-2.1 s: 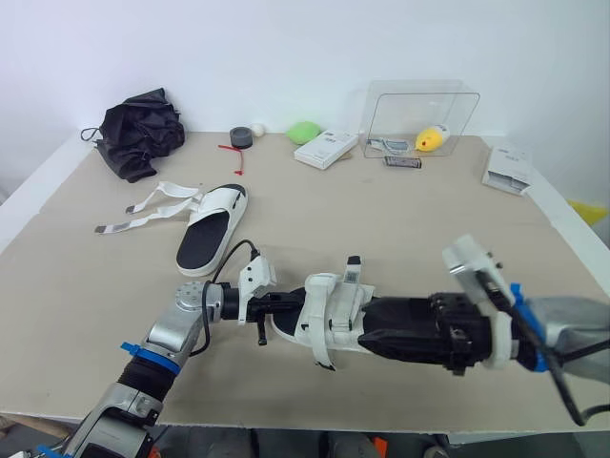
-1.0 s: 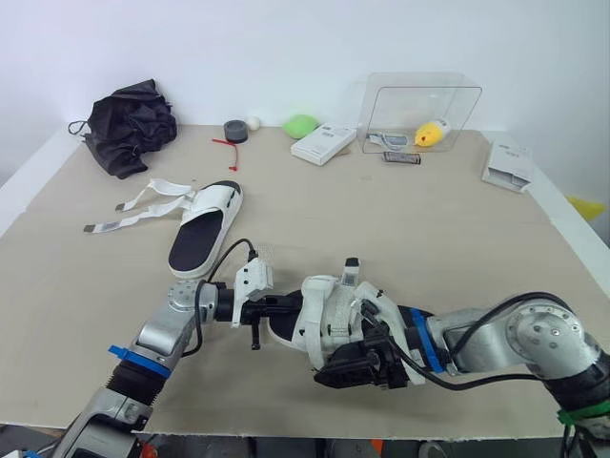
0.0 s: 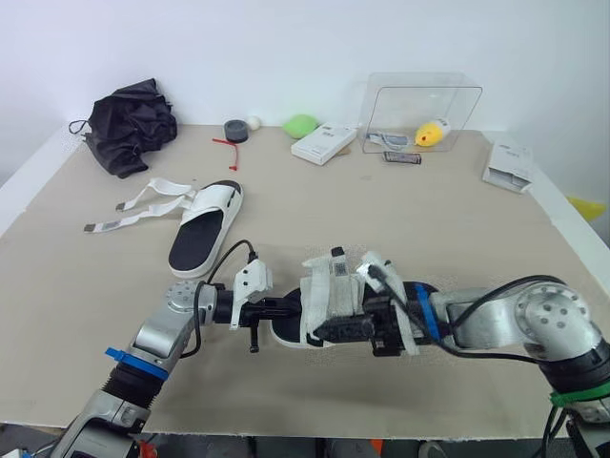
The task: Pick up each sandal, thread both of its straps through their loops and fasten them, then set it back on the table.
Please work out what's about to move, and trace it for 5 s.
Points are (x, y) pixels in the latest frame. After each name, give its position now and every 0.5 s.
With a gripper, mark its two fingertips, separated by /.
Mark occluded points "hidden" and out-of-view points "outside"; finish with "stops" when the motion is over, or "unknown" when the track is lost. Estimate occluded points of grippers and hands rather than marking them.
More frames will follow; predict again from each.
white sandal with black insole: (357, 313) (358, 312) (358, 312) (358, 312) (358, 312) (358, 312) (358, 312) (358, 312) (358, 312) (355, 304) (355, 301)
right gripper: (313, 333)/(316, 336) (320, 300)/(322, 304) (319, 317)/(322, 320) (319, 316)/(322, 319) (315, 318)/(318, 320) (325, 328)/(326, 317) (336, 338)/(334, 314) (341, 350)/(340, 316) (324, 368)/(337, 342) (318, 352)/(328, 339) (315, 335)/(319, 330)

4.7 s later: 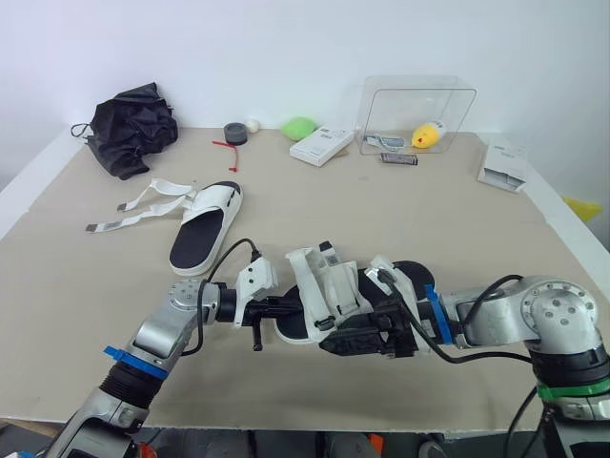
right gripper: (318, 344)/(325, 339) (313, 328)/(315, 324) (310, 332)/(314, 328) (307, 335)/(312, 332) (307, 337)/(312, 333) (310, 339)/(315, 332) (311, 332)/(315, 325) (306, 313)/(310, 311) (301, 295)/(305, 297) (302, 303)/(306, 305) (305, 319)/(310, 318)

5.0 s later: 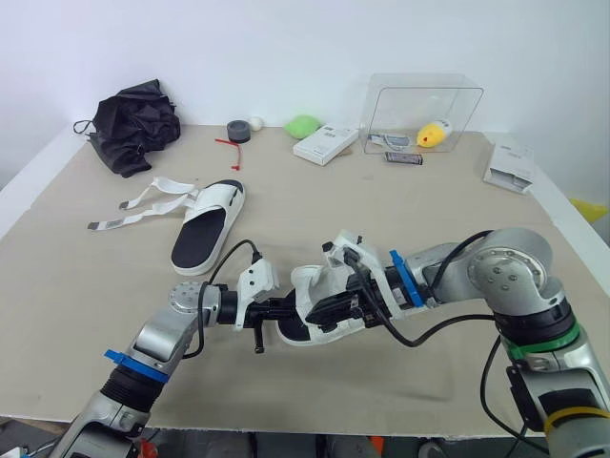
right gripper: (305, 320)/(310, 319) (310, 309)/(314, 308) (318, 303)/(322, 302) (327, 315)/(330, 309) (336, 347)/(338, 328) (346, 379)/(346, 347) (335, 369)/(344, 344) (321, 335)/(322, 326) (314, 331)/(318, 326) (312, 329)/(317, 326) (328, 349)/(342, 336)

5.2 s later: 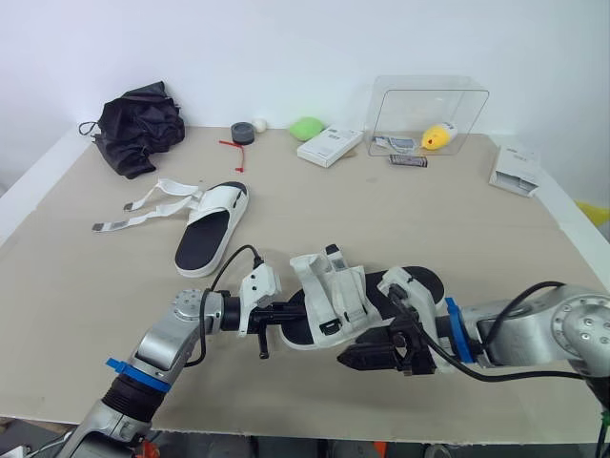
right gripper: (336, 359)/(355, 341) (344, 322)/(349, 279) (336, 317)/(343, 303) (329, 313)/(338, 327) (324, 310)/(334, 342) (322, 308)/(332, 339) (320, 304)/(330, 335) (318, 307)/(327, 333) (316, 316)/(322, 325) (329, 334)/(332, 337) (343, 351)/(344, 355)

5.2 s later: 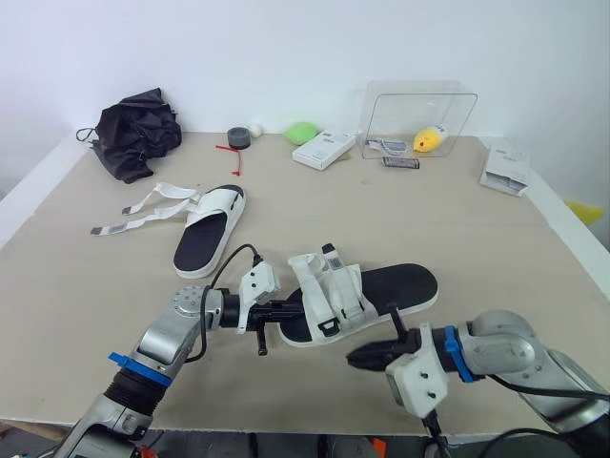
right gripper: (347, 356)/(348, 361) (329, 326)/(342, 360) (348, 341)/(366, 374) (323, 303)/(335, 337) (319, 308)/(332, 341) (316, 309)/(327, 336) (316, 316)/(321, 329) (334, 358)/(337, 362) (329, 335)/(331, 339) (300, 256)/(301, 260) (305, 251)/(306, 256)

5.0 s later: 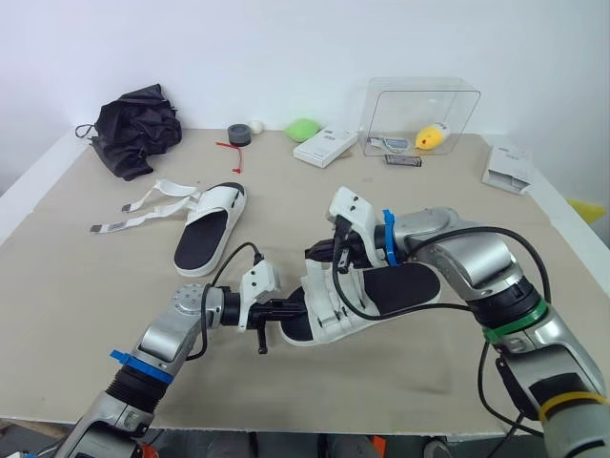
white sandal with black insole: (358, 302) (358, 305) (363, 306) (363, 302) (357, 295) (356, 294) (341, 286) (340, 285) (339, 294) (417, 221) (444, 234)
left gripper: (315, 306)/(315, 310) (315, 309)/(315, 313) (318, 303)/(318, 307) (301, 298)/(301, 302) (268, 298)/(268, 301) (265, 297)/(265, 300) (264, 295)/(264, 298) (264, 291)/(264, 294) (266, 286)/(266, 289) (263, 269)/(264, 272) (290, 251)/(291, 254)
right gripper: (305, 251)/(306, 256) (318, 256)/(313, 270) (359, 259)/(356, 279) (383, 295)/(384, 295) (382, 347)/(383, 314) (388, 333)/(388, 302) (374, 328)/(373, 297) (359, 317)/(366, 285) (338, 312)/(347, 304) (387, 220)/(395, 218) (421, 219)/(428, 217)

